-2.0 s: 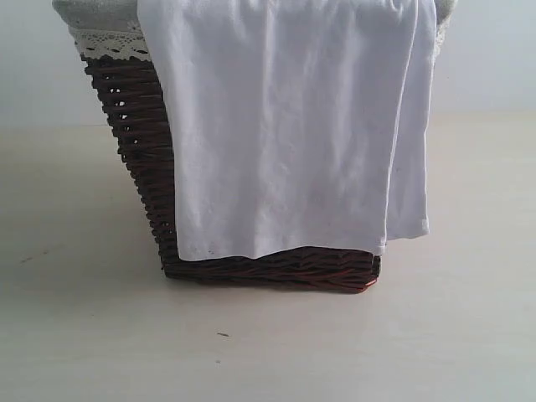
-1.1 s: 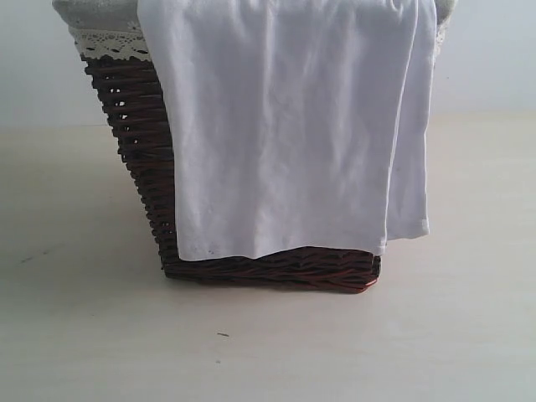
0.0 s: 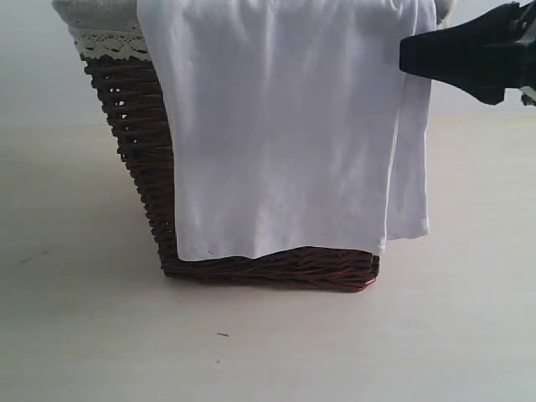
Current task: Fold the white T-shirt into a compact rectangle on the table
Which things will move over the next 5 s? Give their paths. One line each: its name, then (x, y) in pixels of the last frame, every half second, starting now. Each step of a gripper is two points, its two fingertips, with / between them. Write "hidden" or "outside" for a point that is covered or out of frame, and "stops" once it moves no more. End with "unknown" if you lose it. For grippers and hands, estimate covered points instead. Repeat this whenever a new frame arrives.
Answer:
white T-shirt: (297, 121) (258, 126) (272, 123) (276, 124) (272, 127) (271, 124) (273, 142) hidden hidden (193, 3) (320, 91)
dark wicker basket: (264, 132) (237, 134) (247, 132) (250, 131) (249, 132) (248, 132) (250, 133) (259, 135) (261, 136) (265, 139) (266, 140)
robot's right gripper: (396, 53)/(429, 45) (371, 66)/(396, 52) (424, 33)/(455, 28) (399, 91)/(423, 75) (364, 129)/(391, 114) (371, 118)/(374, 116) outside outside stops

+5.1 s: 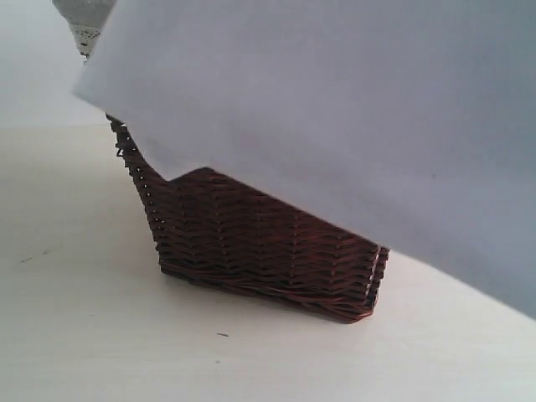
white T-shirt: (352, 113) (385, 157) (394, 168) (395, 173) (376, 168) (351, 159) (350, 156) (347, 141) (325, 104) (251, 33) hidden
robot's left gripper: outside (47, 201)/(48, 210) (392, 222)/(463, 321) (398, 172)/(418, 286) (363, 152)/(363, 173) (317, 130)/(317, 131) (369, 232)/(376, 277) (436, 247)/(484, 384) (344, 213)/(346, 215) (108, 33)/(110, 35) outside

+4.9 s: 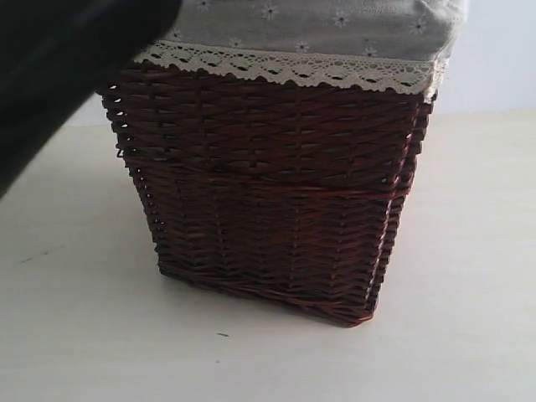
white T-shirt: hidden (310, 18) (439, 17) (517, 28) (483, 21) (472, 71) (476, 235) (464, 261) (473, 224) (484, 205) (440, 285)
dark wicker basket: (268, 141) (272, 140) (273, 140) (269, 141) (265, 142) (264, 142) (269, 140) (282, 133) (291, 128) (287, 128) (286, 128)
robot's left gripper: outside outside outside outside outside outside (56, 88)/(57, 88) (186, 86)/(187, 86) (192, 102)/(192, 103) (158, 109)/(158, 109) (146, 85)/(146, 85)
robot's right gripper: outside outside outside outside outside outside outside (483, 79)/(484, 80) outside outside (473, 106)/(474, 106)

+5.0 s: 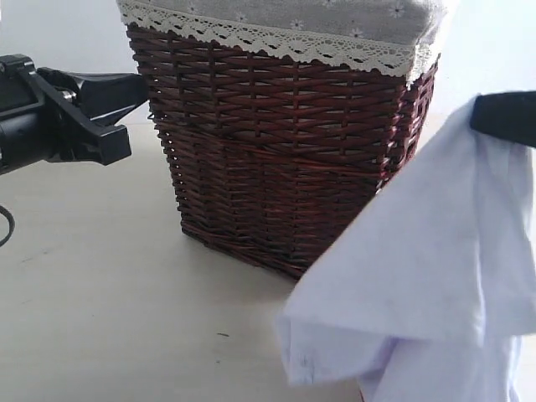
white T-shirt: (440, 285) (412, 290) (384, 296) (375, 297) (403, 254) (396, 246) (384, 247) (346, 274) (307, 286) (314, 310) (314, 310)
dark wicker basket: (286, 128) (305, 115) (324, 101) (324, 95) (363, 91) (372, 92) stops
robot's left gripper: (146, 85)/(146, 85) (198, 95)/(199, 95) (274, 99)/(275, 99) (269, 95)/(269, 95) (203, 119)/(204, 120) (185, 115)/(185, 115) (164, 107)/(164, 107) (106, 64)/(107, 64) (58, 60)/(59, 60) (62, 81)/(63, 81) (176, 172)/(176, 172)
robot's right gripper: (473, 106)/(474, 106) (448, 65)/(448, 65) (366, 122)/(366, 122) (343, 126)/(344, 125) (420, 44)/(421, 44) (380, 43)/(381, 43) (384, 14)/(385, 14) (274, 118)/(274, 118) (230, 121)/(254, 111) (285, 213)/(328, 200) (275, 280)/(312, 260)

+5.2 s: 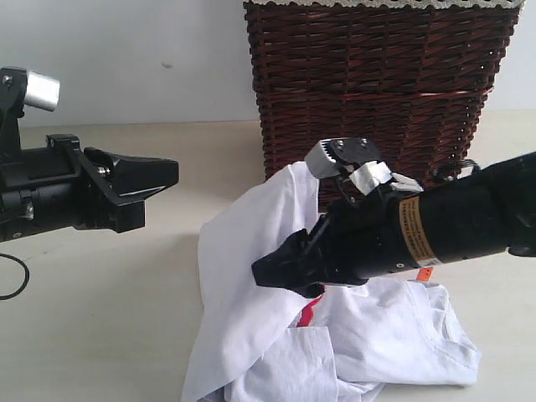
white T-shirt: (314, 310) (313, 310) (313, 310) (313, 310) (313, 309) (313, 308) (272, 240) (257, 222) (262, 254) (259, 280) (255, 306)
robot's left gripper: (177, 170)/(178, 170) (177, 170)/(178, 170) (178, 176)/(179, 176) (177, 183)/(178, 183) (177, 183)/(178, 183) (177, 183)/(178, 183) (143, 134)/(143, 134) (66, 76)/(66, 76) (1, 54)/(2, 54) (6, 68)/(7, 68) (14, 83)/(14, 83)
robot's right gripper: (251, 274)/(284, 259) (249, 278)/(250, 278) (237, 197)/(248, 192) (265, 265)/(289, 250) (270, 264)/(294, 249) (250, 269)/(251, 268) outside outside (124, 33)/(149, 44) outside/(257, 0) (349, 117)/(369, 119)

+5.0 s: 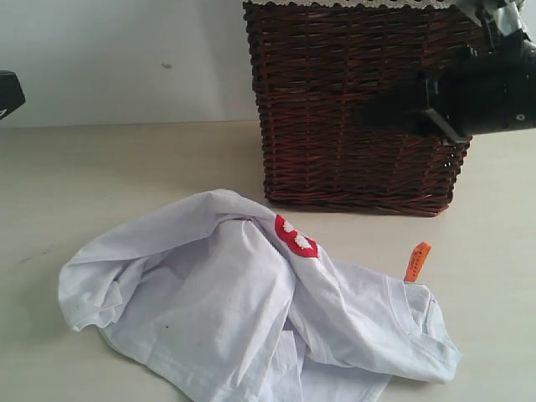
white T-shirt: (255, 306) (255, 306) (255, 306) (255, 306) (256, 306) (272, 296) (310, 272) (331, 266) (352, 259) (366, 276) (368, 306)
robot's left gripper: (14, 83)/(14, 83) (23, 78)/(23, 78) (24, 77)/(25, 77) (25, 77)/(25, 77) (29, 91)/(30, 91) (30, 91)/(30, 92) (93, 138)/(94, 138) (137, 162)/(156, 178) (170, 187)/(186, 210) (182, 206)/(197, 232) (203, 253)/(217, 280)
robot's right gripper: (349, 117)/(369, 119) (348, 162)/(373, 146) (419, 182)/(456, 165) (332, 343)/(358, 311) (339, 298)/(366, 276) (343, 313)/(344, 312) (405, 153)/(407, 152) outside outside (492, 243)/(493, 240) (513, 188)/outside

